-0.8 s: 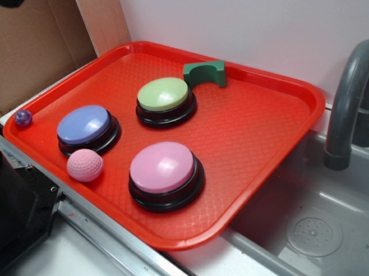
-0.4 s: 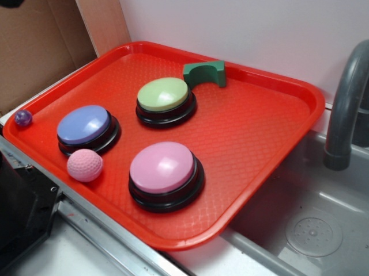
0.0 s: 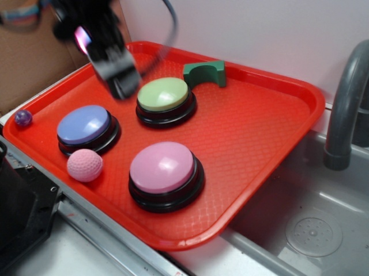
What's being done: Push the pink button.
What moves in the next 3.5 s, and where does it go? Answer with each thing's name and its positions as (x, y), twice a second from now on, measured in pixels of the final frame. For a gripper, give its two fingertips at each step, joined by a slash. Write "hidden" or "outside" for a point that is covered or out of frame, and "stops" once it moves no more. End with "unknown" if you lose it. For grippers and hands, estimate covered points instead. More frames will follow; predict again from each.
robot's right gripper: (89, 50)/(115, 82) (151, 133)/(174, 172) (134, 138)/(161, 169) (152, 157)/(180, 185) (126, 135)/(153, 163) (118, 102)/(145, 126) (119, 85)/(147, 107) (104, 63)/(138, 84)

